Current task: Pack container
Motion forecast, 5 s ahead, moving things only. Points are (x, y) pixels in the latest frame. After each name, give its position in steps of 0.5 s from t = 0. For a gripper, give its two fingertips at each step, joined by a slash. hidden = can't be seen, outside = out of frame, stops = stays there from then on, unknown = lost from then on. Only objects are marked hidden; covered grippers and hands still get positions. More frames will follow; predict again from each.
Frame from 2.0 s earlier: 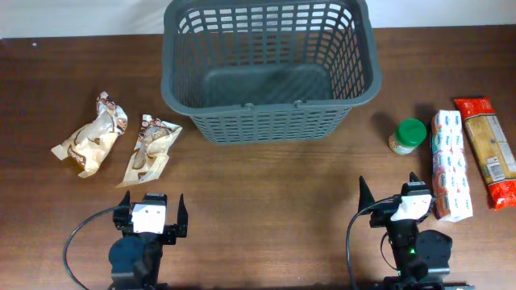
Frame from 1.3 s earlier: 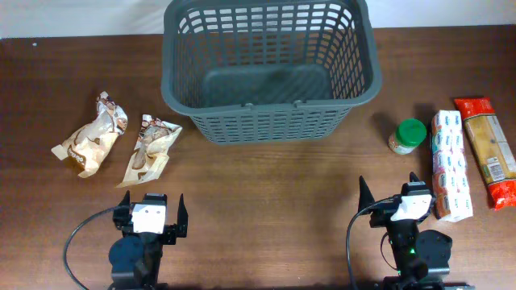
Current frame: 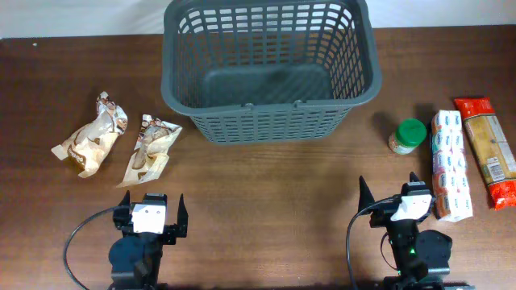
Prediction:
robot's right gripper: (363, 178)/(406, 174) (363, 178)/(406, 174) (376, 172)/(419, 175) (441, 104)/(487, 120) (430, 95)/(470, 109) (412, 109)/(451, 116) (391, 123)/(429, 125) (394, 123)/(432, 123) (388, 136)/(425, 136) (386, 137)/(423, 137) (383, 142)/(418, 143)

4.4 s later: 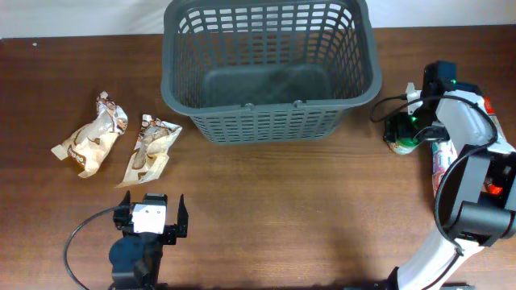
robot's right gripper: (386, 138)/(423, 138) (384, 139)/(420, 140) (389, 143)/(411, 143) (395, 133)/(418, 134) (432, 60)/(461, 62) (346, 37)/(376, 28) (317, 50)/(346, 40) (304, 74)/(328, 64) (298, 75)/(322, 67) (297, 74)/(321, 66) (292, 74)/(314, 67)

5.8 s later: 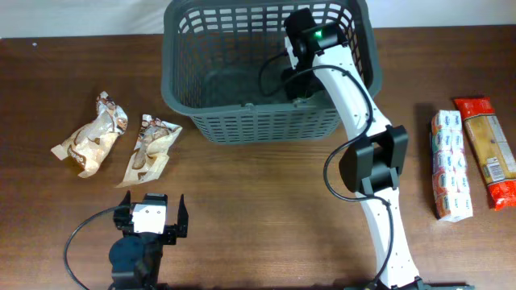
robot's right gripper: (290, 94)/(310, 88) (289, 101)/(312, 94) (284, 103)/(316, 93) (283, 83)/(317, 73) (303, 29)/(349, 17) (419, 28)/(479, 31) (469, 87)/outside (441, 136)/(485, 148) (428, 149)/(469, 157) (442, 146)/(479, 160) (421, 160)/(454, 172)

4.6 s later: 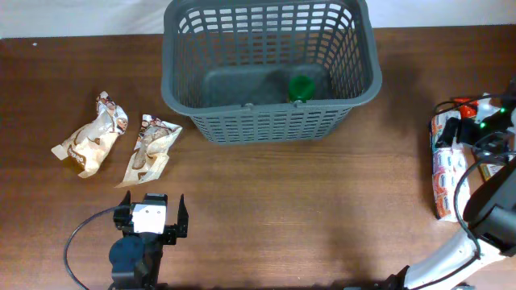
Kleenex tissue multipack: (451, 165) (448, 165) (455, 148) (490, 53) (339, 42) (304, 56) (274, 69) (268, 79) (270, 75) (284, 67) (282, 68)
robot's right gripper: (438, 145)/(474, 159) (425, 164)/(446, 172) (438, 165)/(441, 167) (476, 45)/(481, 46) (317, 28)/(321, 23) (284, 54)/(286, 50) (274, 85)/(275, 82) (272, 90)/(273, 87) (268, 86)/(270, 83) (282, 78)/(284, 76) (280, 80)/(282, 76)

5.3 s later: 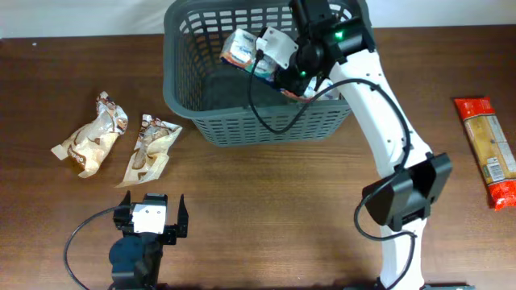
Kleenex tissue multipack: (281, 69) (256, 97) stops
red spaghetti packet: (490, 151) (490, 151) (490, 151) (490, 151) (490, 151) (490, 151) (490, 151) (490, 151) (490, 151) (488, 147) (481, 136)
robot's right gripper: (277, 79)/(279, 76) (265, 98)/(283, 66) (270, 59)/(301, 29) (413, 25)/(468, 26) (513, 58)/outside (483, 125)/outside (474, 152)/(514, 157) (477, 152)/(514, 153) (471, 160)/(507, 158) (485, 156)/(497, 156) (488, 146)/(490, 147)

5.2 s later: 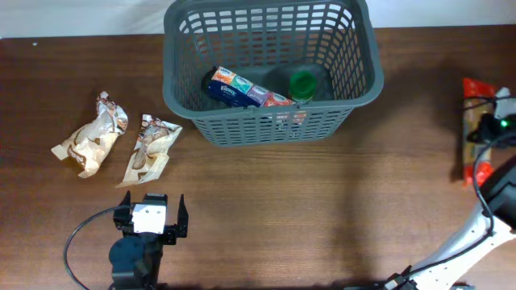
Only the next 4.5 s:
red spaghetti packet: (479, 131) (456, 45) (400, 4) (306, 19) (281, 49) (260, 77) (255, 101) (260, 118) stops
robot's right gripper: (472, 137)/(473, 138) (450, 48)/(451, 48) outside (304, 16)/(305, 14) (285, 49)/(286, 47) (272, 82)/(272, 80) (265, 97)/(275, 61) (270, 35)/outside outside outside

